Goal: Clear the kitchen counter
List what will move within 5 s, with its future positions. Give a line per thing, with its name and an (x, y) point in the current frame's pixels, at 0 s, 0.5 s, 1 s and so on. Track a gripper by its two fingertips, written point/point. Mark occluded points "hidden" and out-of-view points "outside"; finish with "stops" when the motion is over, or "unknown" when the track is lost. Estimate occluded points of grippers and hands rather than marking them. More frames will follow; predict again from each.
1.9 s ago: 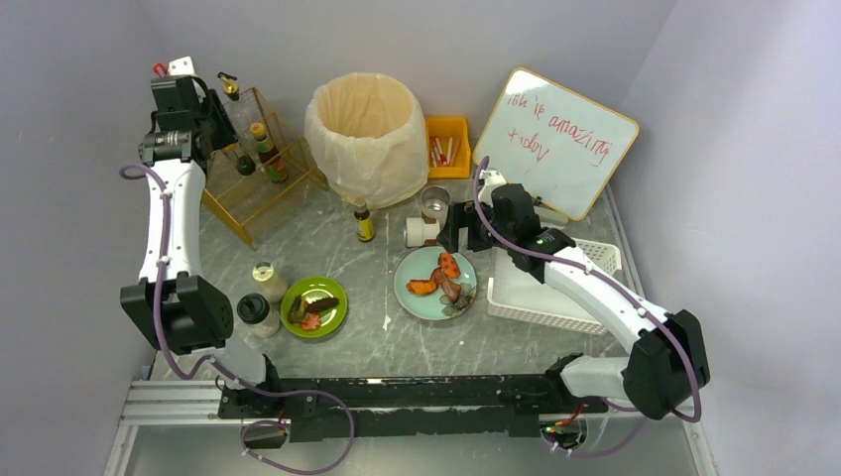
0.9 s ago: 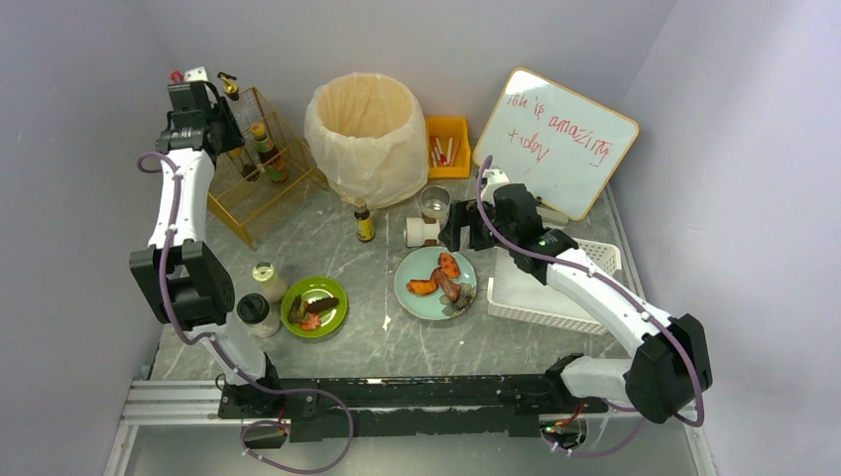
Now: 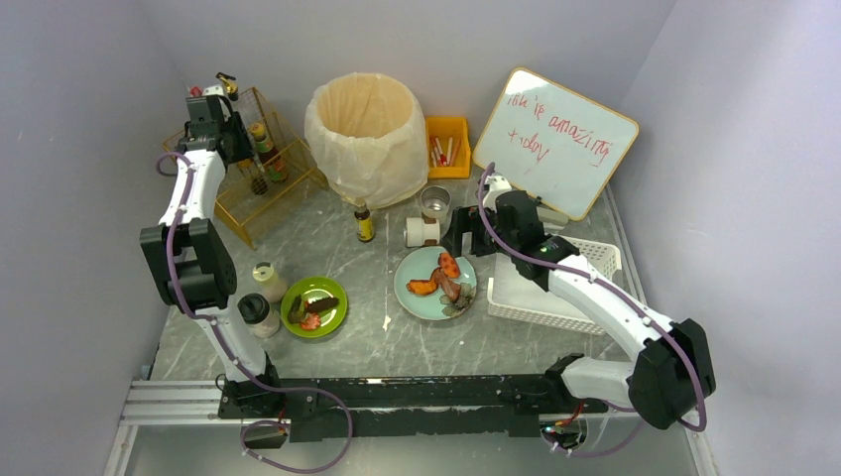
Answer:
small yellow-label bottle: (364, 221) (364, 221) (364, 221) (364, 221) (364, 221) (364, 221) (364, 221) (362, 219) (324, 178) (241, 178) (224, 173)
robot's left gripper: (233, 156)/(249, 151) (230, 157)/(251, 151) (216, 139)/(243, 131) (248, 143)/(280, 139) (320, 191)/(349, 193) (344, 202)/(372, 204) (354, 204)/(371, 206) (355, 202)/(366, 202) (313, 152)/(325, 151) (224, 159)/(237, 155) (184, 137)/(196, 132)

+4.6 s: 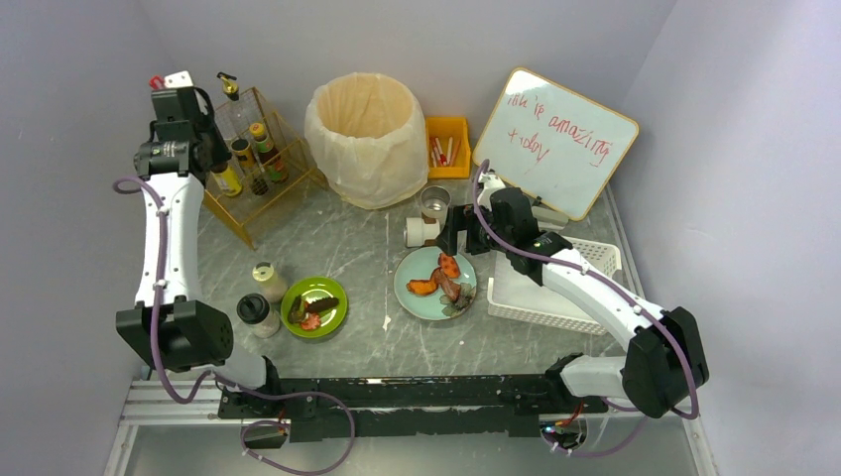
robot's left gripper: (207, 155)/(220, 151) (188, 139)/(200, 134) (197, 143)/(209, 138) (210, 152)/(221, 149) (216, 160)/(227, 157) (220, 167)/(231, 164) (217, 167)/(232, 163) (203, 155)/(227, 148) (189, 143)/(221, 131) (200, 160)/(233, 144) (209, 193)/(244, 172)
robot's right gripper: (436, 241)/(467, 235) (436, 241)/(467, 235) (436, 241)/(467, 235) (436, 241)/(467, 235) (438, 240)/(469, 234) (440, 241)/(471, 235) (440, 241)/(471, 235) (442, 242)/(473, 236) (442, 238)/(476, 232) (447, 224)/(483, 220) (447, 224)/(483, 221)

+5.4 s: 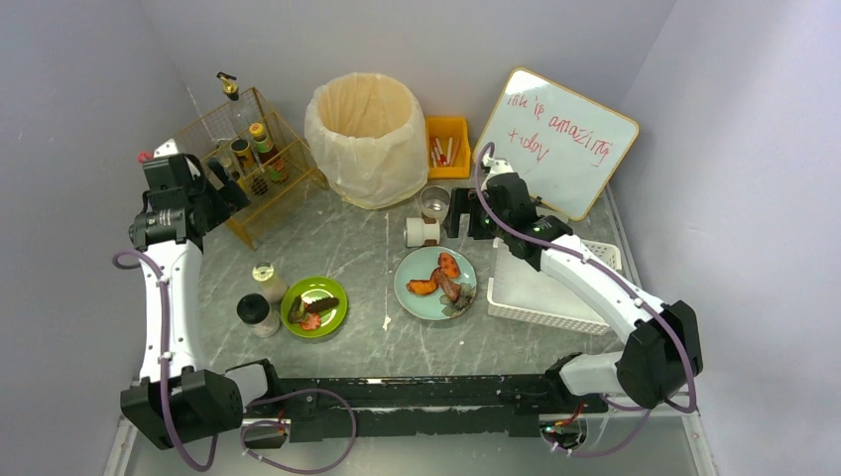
black-lidded jar: (259, 314) (259, 314) (259, 314) (259, 314) (259, 312) (257, 296) (247, 261) (233, 224) (255, 180) (268, 162) (273, 161)
shaker with pale yellow lid: (269, 280) (269, 280) (269, 280) (269, 280) (270, 279) (274, 274) (277, 260) stops
robot's left gripper: (209, 221)/(244, 197) (231, 271)/(267, 248) (236, 299)/(273, 277) (240, 320)/(273, 300) (244, 315)/(269, 300) (245, 298)/(270, 285) (230, 268)/(256, 256) (217, 228)/(244, 215) (239, 185)/(262, 172) (250, 163)/(275, 158) (253, 144)/(278, 146)
robot's right gripper: (444, 223)/(480, 222) (437, 229)/(471, 227) (435, 231)/(468, 230) (435, 235)/(468, 235) (434, 236)/(467, 235) (435, 236)/(468, 235) (435, 236)/(468, 235) (435, 237)/(468, 236) (438, 236)/(471, 234) stops

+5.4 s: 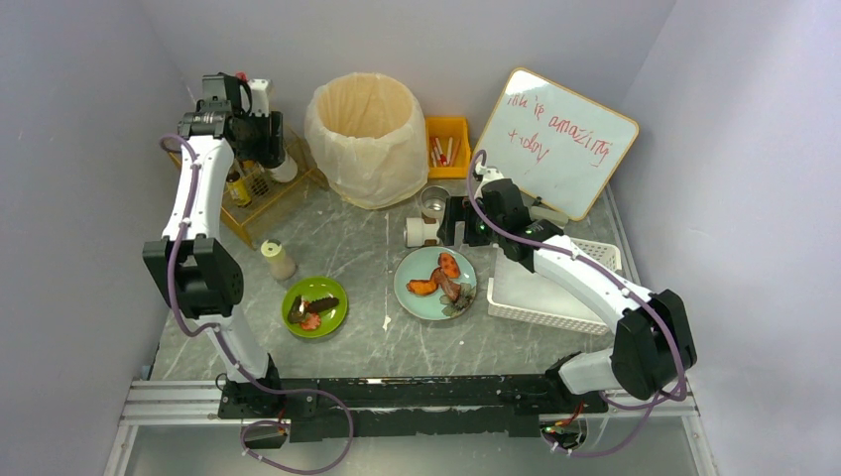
black-lidded jar: (277, 160) (281, 164) (277, 167) (276, 173) (277, 176) (280, 181) stops
robot's left gripper: (259, 156)/(284, 157) (267, 153)/(292, 156) (265, 150)/(290, 154) (264, 161)/(288, 164) (266, 161)/(290, 163) (269, 169)/(293, 170) (270, 173)/(294, 173) (269, 175)/(293, 174) (263, 175)/(298, 174) (246, 168)/(285, 161) (245, 220)/(283, 207)

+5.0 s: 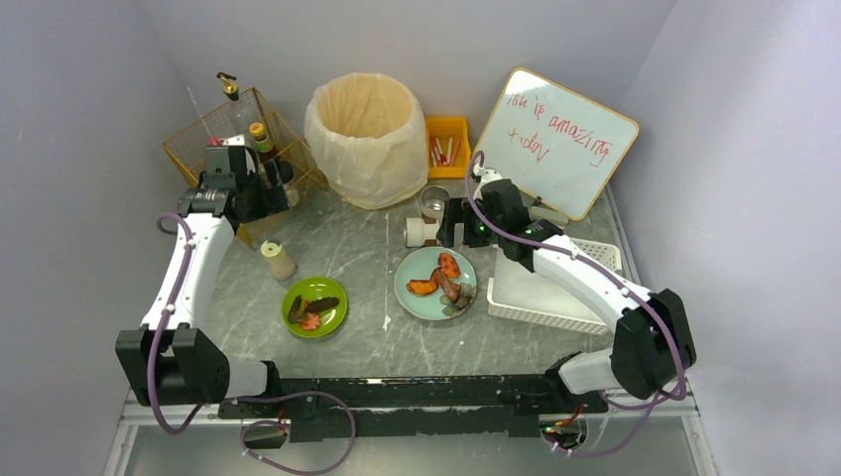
shaker with pale yellow lid: (277, 259) (277, 259) (277, 259) (273, 245) (263, 206) (253, 194) (247, 195) (252, 199) (260, 203) stops
robot's left gripper: (245, 216)/(283, 204) (255, 254)/(290, 240) (260, 259)/(289, 249) (263, 257)/(282, 250) (251, 208)/(270, 202) (241, 192)/(261, 185) (232, 194)/(252, 187) (239, 200)/(258, 193) (249, 200)/(266, 194) (245, 201)/(272, 191) (227, 171)/(262, 158)

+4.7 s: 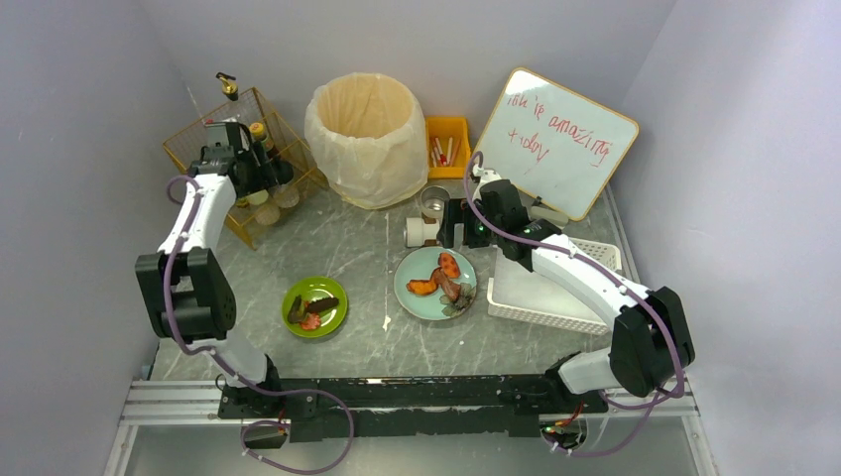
robot's left gripper: (240, 194)/(270, 183) (218, 159)/(258, 146) (235, 166)/(274, 156) (315, 193)/(349, 192) (366, 218)/(397, 220) (384, 234)/(410, 233) (396, 234)/(413, 231) (403, 235)/(412, 234) (409, 231)/(417, 230) (414, 229)/(421, 228) (419, 226)/(419, 226)
robot's right gripper: (439, 236)/(473, 232) (446, 233)/(481, 230) (457, 215)/(496, 213) (456, 211)/(494, 212) (452, 208)/(490, 209) (453, 214)/(491, 214) stops

